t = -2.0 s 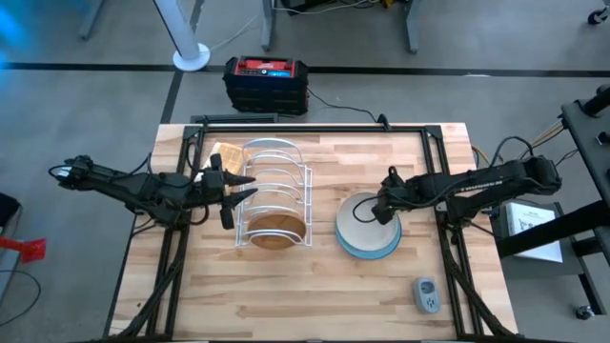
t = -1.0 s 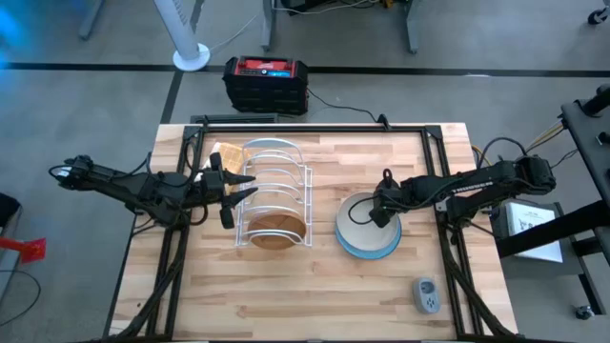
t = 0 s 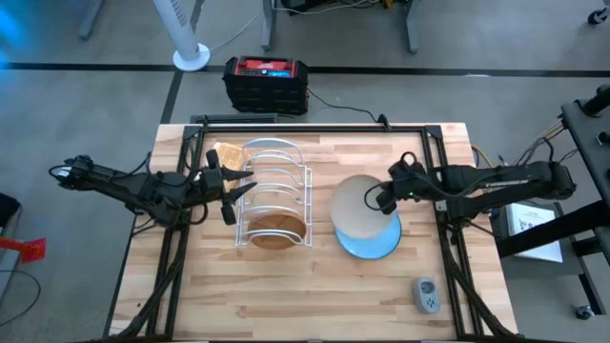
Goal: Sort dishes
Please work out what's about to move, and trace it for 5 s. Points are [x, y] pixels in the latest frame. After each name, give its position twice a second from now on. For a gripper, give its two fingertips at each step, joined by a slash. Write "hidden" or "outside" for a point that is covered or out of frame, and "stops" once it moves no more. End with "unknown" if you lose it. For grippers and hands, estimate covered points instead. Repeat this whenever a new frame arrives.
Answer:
beige plate: [362, 207] [340, 182] [309, 183] [297, 188] [290, 194] [286, 202] [284, 207] [283, 209] stops
robot's left gripper: [254, 174]/[257, 182] [247, 159]/[251, 166] [243, 154]/[248, 162] stops
robot's right gripper: [382, 184]/[382, 184] [363, 159]/[363, 159] [336, 161]/[336, 161] [325, 166]/[325, 166] [312, 177]/[312, 177] [308, 182]/[308, 182] [309, 186]/[309, 186] [306, 190]/[308, 187] [304, 195]/[311, 184] [308, 199]/[319, 184] [313, 202]/[320, 191]

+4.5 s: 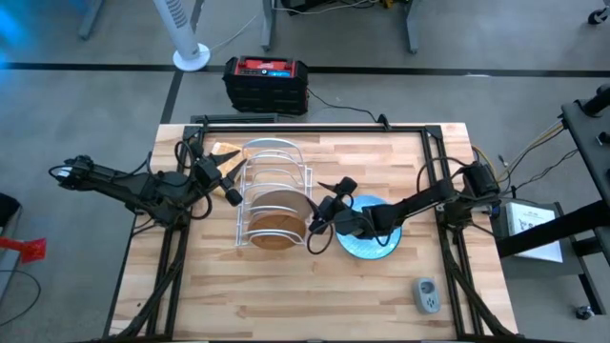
robot's left gripper: [241, 152]/[246, 159] [241, 152]/[247, 159] [242, 152]/[247, 159] [242, 152]/[247, 159] [245, 154]/[251, 161] [269, 171]/[272, 179] [303, 183]/[306, 193] [337, 205]/[338, 214] [345, 219]/[345, 228] [349, 226]/[349, 234] [345, 231]/[344, 239]
robot's right gripper: [308, 199]/[319, 184] [313, 202]/[320, 191] [310, 205]/[311, 203] [307, 204]/[307, 204] [330, 197]/[330, 197] [352, 192]/[353, 191] [370, 189]/[370, 189] [381, 198]/[381, 197] [382, 205]/[382, 205] [391, 204]/[394, 201] [391, 211]/[397, 204]

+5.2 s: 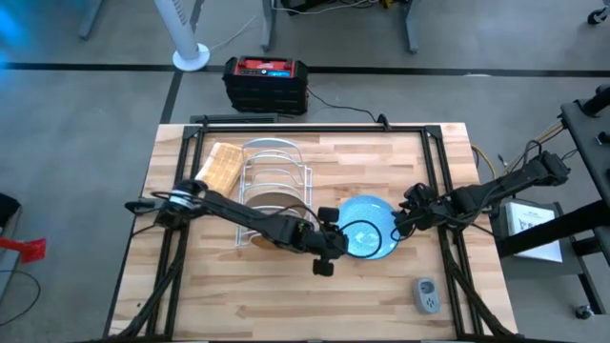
robot's right gripper: [392, 213]/[399, 206] [389, 218]/[397, 209] [388, 218]/[395, 209] [386, 218]/[392, 210] [382, 220]/[388, 211] [383, 219]/[388, 211] [389, 213]/[396, 204] [387, 216]/[394, 208] [388, 217]/[395, 209] [385, 217]/[391, 209] [383, 219]/[389, 212]

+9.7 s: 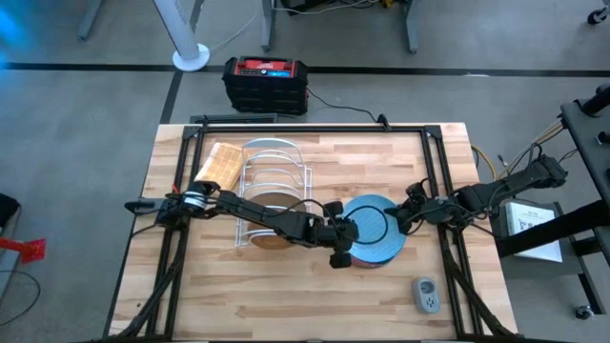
blue plate: [374, 229] [373, 228] [372, 227] [371, 227] [371, 220] [366, 212] [366, 193] [356, 183] [343, 173] [322, 166] [301, 159]
robot's left gripper: [353, 229]/[355, 237] [354, 227]/[355, 235] [354, 224]/[355, 232] [346, 222]/[347, 231] [319, 209]/[321, 218] [283, 192]/[287, 200] [260, 170]/[266, 178] [251, 164]/[258, 170] [236, 155]/[243, 161] [227, 150]/[234, 156] [222, 147]/[229, 153]
robot's right gripper: [386, 210]/[386, 210] [386, 209]/[387, 208] [388, 208]/[388, 208] [385, 207]/[385, 207] [386, 202]/[386, 201] [384, 194]/[384, 194] [388, 179]/[388, 179] [383, 169]/[383, 169] [367, 161]/[367, 161] [346, 153]/[346, 153] [326, 147]/[326, 147]

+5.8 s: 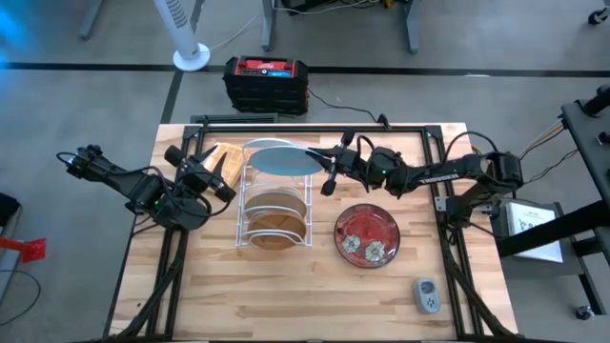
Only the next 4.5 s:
blue plate: [288, 161] [284, 167] [282, 172] [281, 177] [281, 182] stops
robot's right gripper: [308, 150]/[308, 150] [302, 156]/[302, 156] [299, 160]/[299, 159] [297, 164]/[297, 164] [295, 169]/[295, 169] [294, 172]/[294, 172] [294, 174]/[294, 173] [293, 175]/[295, 171] [292, 178]/[296, 168] [292, 181]/[297, 167]

